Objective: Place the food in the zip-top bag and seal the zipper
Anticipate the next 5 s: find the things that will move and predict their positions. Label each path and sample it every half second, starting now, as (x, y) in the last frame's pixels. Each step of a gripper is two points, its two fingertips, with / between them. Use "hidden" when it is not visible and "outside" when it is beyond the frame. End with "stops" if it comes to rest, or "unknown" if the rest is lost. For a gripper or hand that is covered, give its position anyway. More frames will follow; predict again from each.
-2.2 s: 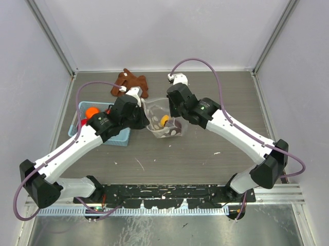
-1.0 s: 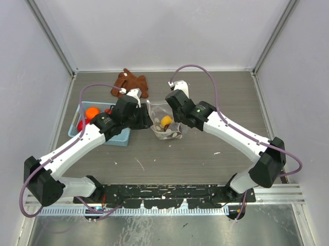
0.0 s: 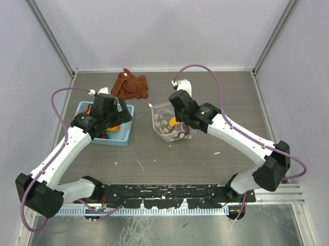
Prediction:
green and orange mango: (110, 127) (110, 127) (110, 127) (110, 127) (109, 126) (111, 124) (121, 126) (135, 130) (150, 132) (155, 131) (156, 129)
small yellow fruit: (174, 122) (174, 122) (174, 122) (174, 122) (174, 122) (174, 122) (172, 122) (168, 122) (166, 122) hidden hidden
robot's left gripper: (113, 123)/(130, 116) (101, 133)/(116, 123) (102, 130)/(115, 120) (104, 133)/(117, 125) (105, 133)/(116, 126) (108, 129)/(118, 122) (120, 129)/(131, 122) (140, 137)/(150, 131) (153, 139)/(164, 134) (156, 137)/(167, 132) (156, 133)/(167, 127)
robot's right gripper: (180, 113)/(180, 113) (180, 113)/(180, 113) (180, 114)/(181, 114) (180, 114)/(180, 114) (180, 114)/(180, 114) (179, 114)/(179, 114) (177, 114)/(177, 114) (173, 114)/(173, 114) (173, 114)/(173, 114) (173, 115)/(174, 115) (173, 117)/(173, 117)

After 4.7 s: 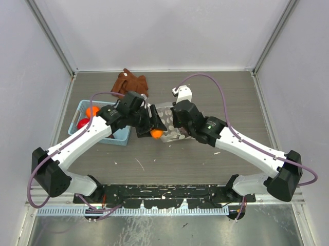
clear dotted zip-top bag: (171, 124) (172, 125) (170, 126) (167, 129) (166, 127) (164, 124) (167, 125) (169, 126) (170, 123) (171, 125) (172, 126)
green and orange mango: (155, 130) (156, 128) (159, 131) (163, 135) (163, 134) (160, 131) (160, 131) (162, 130) (166, 126) (169, 128) (170, 129)
small yellow fruit: hidden hidden hidden (167, 123) (165, 124) (162, 123) (165, 123) (168, 123) (173, 119) (176, 121) (176, 121)
dark purple fruit: (184, 132) (184, 133) (182, 133) (180, 132) (178, 132) (174, 131) (176, 132) (178, 132) (183, 129) (186, 131) (186, 131)
robot's left gripper: (154, 135)/(165, 129) (155, 133)/(167, 128) (151, 133)/(165, 127) (145, 133)/(157, 129) (146, 141)/(152, 139) (152, 130)/(152, 130) (154, 133)/(154, 133) (152, 130)/(152, 130) (152, 130)/(152, 130) (147, 130)/(152, 128) (131, 128)/(147, 122)
robot's right gripper: (174, 115)/(174, 115) (172, 117)/(172, 117) (169, 117)/(169, 117) (170, 117)/(170, 117) (172, 118)/(172, 118) (178, 114)/(178, 114) (179, 120)/(179, 120) (178, 114)/(179, 114) stops

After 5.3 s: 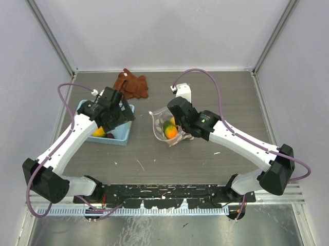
large yellow citrus fruit: (100, 132) (100, 132) (100, 132) (103, 131) (105, 131) (110, 127) (125, 126) (148, 127) (156, 124) (160, 127) (164, 132)
robot's left gripper: (115, 128)/(132, 119) (95, 134)/(109, 122) (93, 136)/(107, 126) (98, 137)/(111, 128) (101, 137)/(112, 129) (103, 132)/(114, 123) (120, 127)/(132, 121) (144, 131)/(156, 129) (153, 129)/(165, 127) (154, 127)/(167, 125) (152, 129)/(168, 125)
robot's right gripper: (180, 114)/(180, 114) (181, 114)/(181, 114) (181, 115)/(181, 115) (181, 115)/(181, 115) (180, 115)/(180, 115) (180, 116)/(180, 116) (179, 115)/(179, 115) (178, 116)/(178, 116) (176, 116)/(176, 116) stops

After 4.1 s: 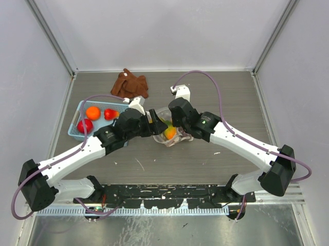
clear dotted zip-top bag: (172, 127) (171, 127) (170, 128) (168, 127) (164, 126) (163, 124) (167, 121) (170, 121) (172, 123) (175, 124) (177, 124)
green and orange mango: (169, 131) (168, 130) (167, 129) (164, 128) (156, 129) (154, 127) (161, 123) (164, 121) (166, 123) (170, 124) (174, 124)
large yellow citrus fruit: (157, 124) (161, 128) (165, 133) (166, 136) (161, 135) (161, 134) (170, 132) (174, 132) (176, 133) (179, 133) (184, 133)
small yellow fruit: (174, 122) (174, 122) (173, 122) (173, 122) hidden hidden hidden (169, 115) (172, 116) (175, 117) (179, 116)
dark purple fruit: (185, 131) (184, 131) (184, 131) (180, 133) (171, 136) (168, 136) (179, 128) (184, 125) (186, 126) (189, 127) (193, 128)
robot's left gripper: (153, 128)/(166, 126) (153, 128)/(168, 124) (151, 130)/(166, 126) (146, 138)/(157, 134) (155, 139)/(155, 139) (154, 121)/(154, 120) (152, 126)/(152, 126) (151, 125)/(151, 125) (151, 127)/(152, 127) (140, 127)/(151, 123) (119, 124)/(136, 116)
robot's right gripper: (175, 116)/(175, 116) (174, 116)/(174, 116) (173, 117)/(174, 117) (173, 117)/(173, 117) (174, 117)/(174, 117) (181, 117)/(181, 117) (180, 115)/(180, 115) (182, 107)/(182, 107) (184, 109)/(184, 109) stops

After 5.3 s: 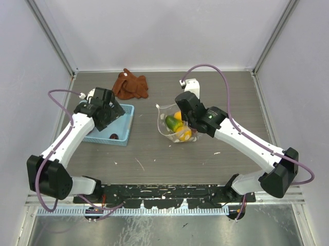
red and orange pear: hidden hidden (110, 114) (109, 114) (108, 115) (113, 112) (127, 110) (150, 114) (163, 117) (166, 122) (166, 126)
robot's left gripper: (107, 126)/(122, 114) (105, 127)/(115, 113) (104, 124)/(112, 111) (103, 122)/(110, 110) (104, 121)/(110, 112) (108, 119)/(114, 110) (120, 113)/(129, 107) (142, 115)/(153, 114) (157, 119)/(168, 120) (162, 120)/(173, 120) (159, 122)/(175, 121)
robot's right gripper: (187, 110)/(187, 110) (187, 109)/(187, 109) (187, 109)/(187, 109) (186, 109)/(186, 109) (185, 110)/(185, 110) (184, 110)/(184, 110) (183, 110)/(183, 110) (182, 110)/(182, 110) (181, 112)/(181, 112) stops

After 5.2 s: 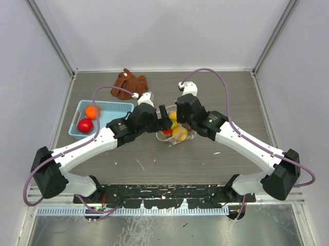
clear dotted zip-top bag: (175, 125) (172, 124) (165, 124) (159, 125) (160, 122) (163, 117) (169, 119) (174, 120) stops
green and orange mango: (171, 124) (166, 125) (156, 129) (147, 130) (150, 124) (157, 116) (162, 118) (168, 120) stops
large yellow citrus fruit: (179, 134) (175, 135) (164, 137) (153, 137) (156, 133) (163, 129) (168, 131) (174, 132) stops
red and orange pear: (167, 129) (163, 127) (156, 123) (158, 122) (164, 117) (170, 111) (174, 113) (178, 114) stops
small yellow fruit: (174, 116) (174, 116) hidden hidden hidden (164, 111) (169, 113) (175, 114) stops
dark purple fruit: (189, 128) (184, 130) (173, 134) (161, 138) (166, 132) (175, 124) (181, 125) (187, 126) stops
robot's left gripper: (156, 125)/(172, 123) (151, 133)/(161, 131) (155, 127)/(156, 127) (154, 118)/(154, 118) (153, 123)/(153, 123) (143, 116)/(143, 116) (147, 119)/(151, 118) (130, 115)/(148, 111) (97, 124)/(115, 115) (76, 131)/(90, 120) (79, 132)/(90, 122)
robot's right gripper: (179, 112)/(179, 112) (178, 113)/(178, 113) (180, 113)/(180, 113) (181, 114)/(185, 113) (174, 108)/(174, 108) (180, 98)/(180, 98) (183, 102)/(183, 102) (183, 102)/(183, 102) (183, 102)/(183, 102) (180, 103)/(180, 103) (180, 103)/(180, 103)

